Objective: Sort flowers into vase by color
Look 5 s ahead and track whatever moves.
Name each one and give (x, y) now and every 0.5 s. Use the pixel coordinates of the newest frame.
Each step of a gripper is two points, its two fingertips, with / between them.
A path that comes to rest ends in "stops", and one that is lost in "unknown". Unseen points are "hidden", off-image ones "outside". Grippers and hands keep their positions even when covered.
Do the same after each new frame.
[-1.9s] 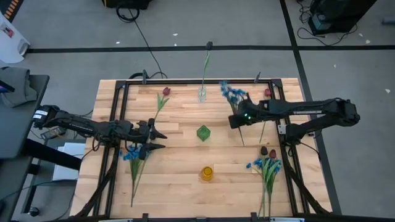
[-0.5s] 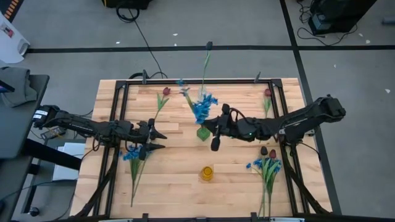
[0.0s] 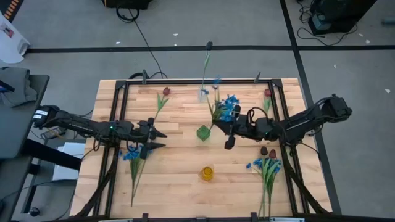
blue flower bunch: (222, 107) (223, 104) (211, 104) (209, 104) (208, 106) (208, 108) (209, 111) (212, 113) stops
robot's right gripper: (213, 121)/(213, 120) (213, 116)/(213, 116) (206, 119)/(206, 119) (204, 117)/(204, 117) (204, 121)/(204, 120) (204, 123)/(204, 119) (204, 126)/(205, 120) (205, 132)/(206, 122) (214, 133)/(215, 123) (225, 138)/(228, 129) (229, 140)/(234, 138)

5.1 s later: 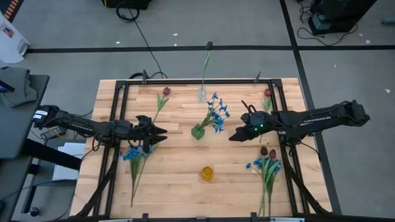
black tulip: (144, 162) (144, 162) (144, 162) (144, 162) (144, 162) (144, 162) (144, 162) (144, 162) (144, 162) (143, 161) (146, 152)
robot's left gripper: (167, 132)/(168, 137) (167, 134)/(168, 135) (168, 135)/(167, 135) (168, 136)/(167, 135) (167, 144)/(167, 144) (153, 140)/(158, 142) (147, 142)/(153, 144) (147, 143)/(153, 146) (151, 140)/(157, 143) (149, 143)/(155, 146) (157, 142)/(157, 142)
robot's right gripper: (229, 140)/(234, 140) (233, 151)/(238, 155) (234, 157)/(239, 161) (234, 157)/(238, 160) (234, 157)/(238, 160) (233, 154)/(237, 157) (232, 153)/(236, 155) (232, 152)/(236, 155) (232, 152)/(236, 155) (231, 150)/(235, 153) (231, 149)/(235, 152)

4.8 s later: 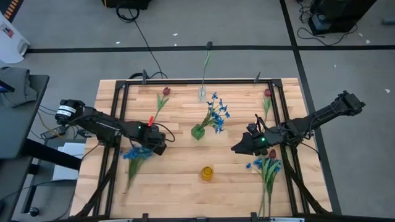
black tulip: (143, 158) (151, 143) (160, 127) (168, 111) (175, 90) (181, 70) (189, 60) (198, 59) (198, 61) (200, 67) (202, 71)
blue flower bunch: (136, 162) (144, 158) (153, 153) (159, 150) stops
robot's left gripper: (153, 144)/(153, 145) (166, 133)/(167, 133) (172, 127)/(172, 127) (170, 103)/(170, 103) (173, 76)/(173, 76) (181, 59)/(181, 60) (187, 50)/(187, 50) (197, 48)/(197, 48) (197, 52)/(198, 52) (199, 58)/(200, 58) (203, 63)/(203, 63)
robot's right gripper: (231, 149)/(235, 152) (231, 149)/(235, 152) (231, 149)/(235, 151) (231, 149)/(234, 151) (231, 147)/(234, 150) (230, 145)/(233, 148) (229, 134)/(232, 137) (230, 131)/(233, 134) stops

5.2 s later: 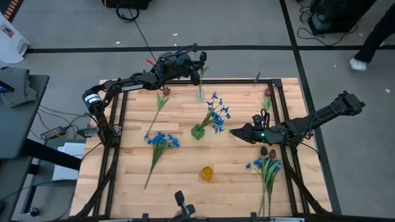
robot's left gripper: (203, 62)/(204, 63) (202, 60)/(206, 64) (201, 61)/(206, 70) (203, 65)/(208, 76) (193, 69)/(198, 79) (180, 87)/(185, 96) (164, 92)/(173, 100) (164, 105)/(172, 114) (165, 110)/(173, 119) stops
robot's right gripper: (230, 131)/(233, 134) (230, 131)/(233, 134) (230, 131)/(233, 134) (229, 133)/(232, 134) (229, 135)/(230, 133) (238, 127)/(239, 123) (263, 107)/(270, 105) (266, 120)/(275, 119) (265, 117)/(274, 118) (264, 110)/(272, 112) (262, 113)/(270, 114)

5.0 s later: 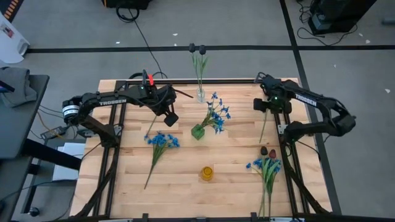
red tulip: (266, 110) (266, 110) (266, 110) (264, 110) (260, 106) (261, 87) (264, 65) (279, 61) (268, 64) (248, 81) (229, 109)
robot's right gripper: (262, 113)/(270, 114) (261, 118)/(268, 119) (262, 116)/(265, 117) (263, 116)/(264, 116) (260, 113)/(260, 113) (254, 101)/(254, 101) (256, 75)/(256, 75) (270, 69)/(270, 69) (258, 75)/(258, 75) (240, 98)/(239, 98) (228, 122)/(228, 122)

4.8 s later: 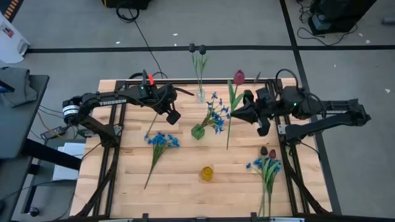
red tulip: (234, 100) (223, 121) (211, 137) (202, 145) (201, 150) (195, 157) stops
robot's left gripper: (167, 109)/(176, 117) (167, 108)/(176, 116) (167, 108)/(176, 116) (166, 107)/(176, 115) (166, 107)/(176, 115) (166, 107)/(176, 115) (166, 107)/(175, 115) (166, 107)/(175, 115) (166, 107)/(175, 116) (156, 111)/(163, 122) (148, 118)/(157, 128)
robot's right gripper: (231, 115)/(231, 115) (222, 134)/(222, 134) (211, 150)/(211, 150) (204, 154)/(204, 154) (203, 155)/(203, 155) (204, 162)/(204, 159) (207, 173)/(207, 167) (223, 179)/(221, 173) (237, 154)/(236, 147) (249, 132)/(249, 126) (252, 117)/(254, 112)

